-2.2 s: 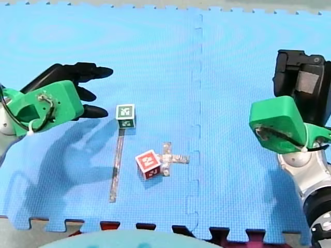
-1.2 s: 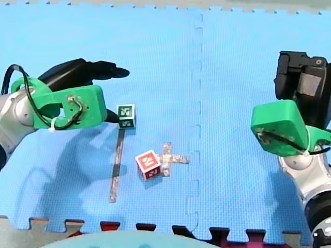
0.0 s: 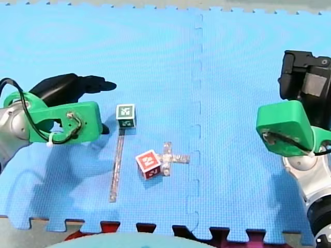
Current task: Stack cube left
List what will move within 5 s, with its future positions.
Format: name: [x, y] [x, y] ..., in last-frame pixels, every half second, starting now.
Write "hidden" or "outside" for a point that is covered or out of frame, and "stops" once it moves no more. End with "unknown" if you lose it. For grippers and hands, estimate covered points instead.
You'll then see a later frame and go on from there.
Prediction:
green cube: [126, 116] [126, 116] [126, 116] [129, 118] [130, 118] [131, 116] [132, 119] [132, 119] [132, 119] [132, 119] [133, 123]
robot's left hand: [87, 126] [89, 132] [100, 136] [106, 138] [107, 139] [107, 141] [101, 137] [96, 136] [99, 138] [104, 135] [104, 134]
robot's right hand: [267, 70] [270, 72] [271, 74] [271, 76] [272, 78] [273, 79] [273, 80] [272, 80] [272, 81] stops

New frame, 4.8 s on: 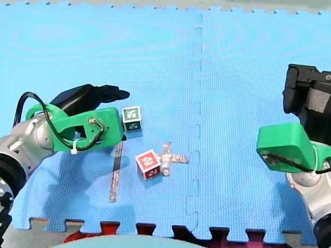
green cube: [132, 119] [136, 130] [136, 130] [136, 130] [136, 130] [136, 130] [136, 130] [136, 130] [136, 129] [134, 131] [132, 131]
robot's left hand: [104, 135] [101, 131] [100, 131] [104, 136] [108, 135] [121, 134] [124, 140] [117, 143] [116, 141] [117, 140] [111, 139]

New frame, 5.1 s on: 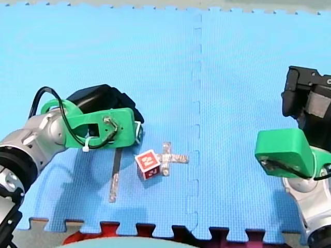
green cube: [132, 131] [133, 126] [138, 96] [139, 89] [146, 97] [148, 100] [141, 106] [141, 118] [142, 132] [144, 139] [147, 145]
robot's left hand: [110, 139] [110, 137] [113, 103] [113, 94] [116, 100] [119, 104] [112, 108] [112, 121] [114, 134] [118, 138] [118, 144]
robot's right hand: [271, 85] [271, 85] [268, 89] [267, 88] [267, 88] [268, 86] [268, 84] [268, 82] stops

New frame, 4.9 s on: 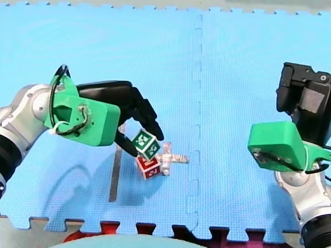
green cube: [146, 145] [149, 150] [150, 149] [146, 145] [142, 145] [144, 149] [144, 151] stops
robot's left hand: [117, 144] [121, 148] [122, 147] [117, 143] [114, 144] [115, 148] [116, 151] [116, 153] [116, 154] [120, 158] [127, 156]
robot's right hand: [266, 80] [266, 80] [266, 79] [267, 79] [268, 78] [266, 77] [266, 77] [266, 77] [265, 77] [263, 77] [261, 75]

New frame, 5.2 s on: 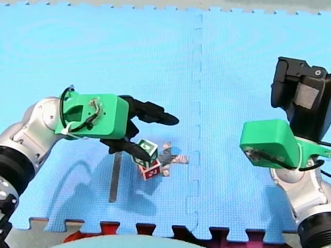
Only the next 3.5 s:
robot's left hand: [128, 156] [104, 129] [89, 115] [82, 87] [48, 64] [49, 62] [54, 64] [51, 57]
robot's right hand: [261, 75] [261, 78] [262, 80] [263, 81] [281, 90] [276, 96] [259, 93] [233, 77]

